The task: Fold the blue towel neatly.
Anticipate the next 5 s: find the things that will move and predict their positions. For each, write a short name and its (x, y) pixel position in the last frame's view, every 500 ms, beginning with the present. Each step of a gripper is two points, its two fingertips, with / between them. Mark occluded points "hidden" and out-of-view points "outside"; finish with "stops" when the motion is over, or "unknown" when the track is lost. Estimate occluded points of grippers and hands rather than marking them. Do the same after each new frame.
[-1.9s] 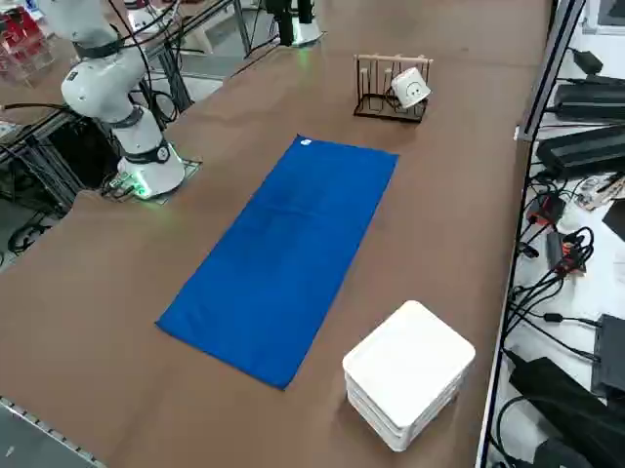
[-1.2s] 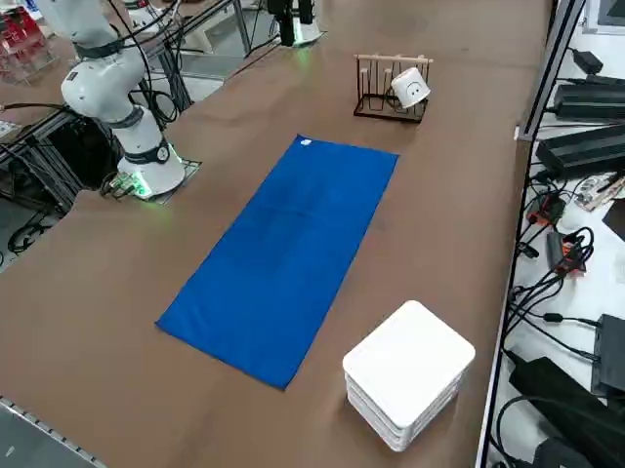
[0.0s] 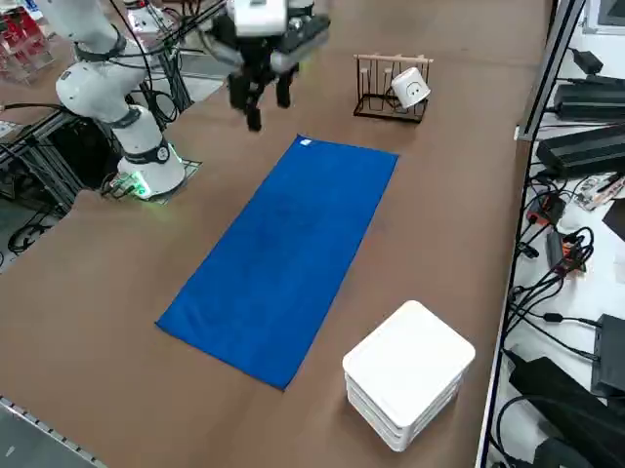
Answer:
gripper: (256, 126)/(285, 103) (203, 222)/(243, 200) (163, 282)/(202, 266) (141, 308)/(177, 292) (147, 323)/(182, 309) (142, 327)/(176, 314) (140, 329)/(173, 316) (142, 330)/(171, 319) (155, 327)/(166, 323) (162, 324)/(163, 324) (179, 305)/(179, 305)

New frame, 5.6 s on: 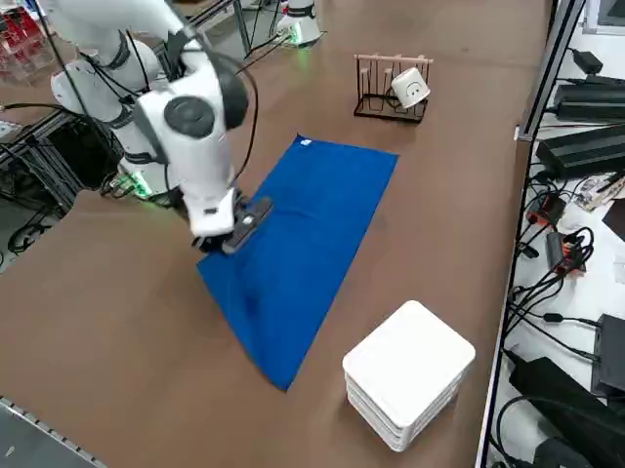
blue towel: (295, 252) (302, 236) (308, 220) (314, 207) (316, 200) (318, 193) (320, 188) stops
gripper: (226, 251)/(226, 250) (263, 198)/(263, 197) (285, 174)/(285, 173) (296, 151)/(296, 151) (296, 137)/(295, 136) (292, 125)/(292, 125) (297, 120)/(297, 119) (298, 120)/(298, 120) (296, 118)/(296, 118) (298, 122)/(298, 118) (309, 115)/(309, 100)

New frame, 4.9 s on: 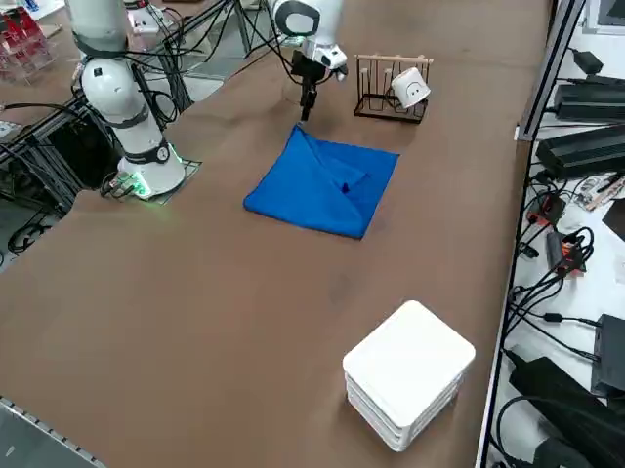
gripper: (305, 119)/(304, 106) (328, 109)/(331, 92) (343, 139)/(359, 126) (344, 159)/(363, 151) (347, 172)/(366, 166) (349, 178)/(367, 172) (351, 178)/(369, 172) (352, 178)/(370, 172) (351, 180)/(368, 174) (353, 180)/(367, 175) (357, 179)/(364, 176)

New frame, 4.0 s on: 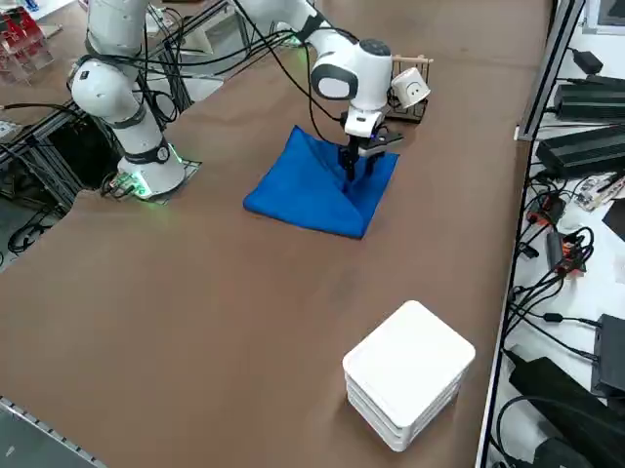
gripper: (351, 180)/(368, 174) (353, 180)/(367, 175) (357, 179)/(364, 176) (361, 177)/(362, 176) (366, 171)/(367, 171) (376, 156)/(377, 156) (380, 149)/(381, 149) (387, 148)/(388, 147) (390, 145)/(391, 144) (390, 144)/(391, 143) (392, 140)/(393, 140)

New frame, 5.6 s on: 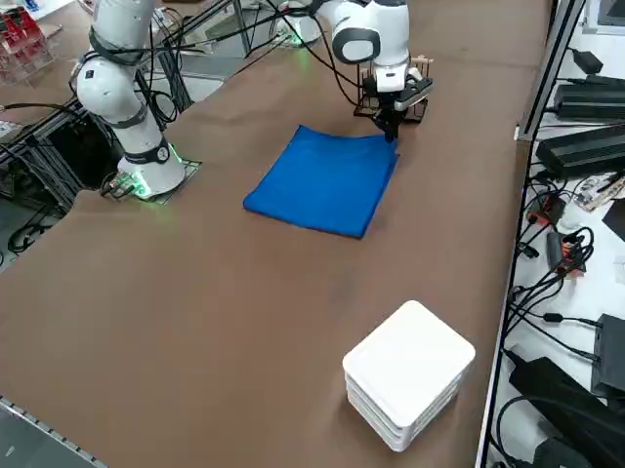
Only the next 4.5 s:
gripper: (392, 140)/(393, 140) (397, 136)/(398, 136) (392, 141)/(401, 134) (389, 137)/(409, 122) (383, 107)/(402, 94) (359, 89)/(375, 72) (323, 73)/(341, 52) (303, 53)/(324, 31) (257, 46)/(285, 22) (265, 45)/(289, 23)

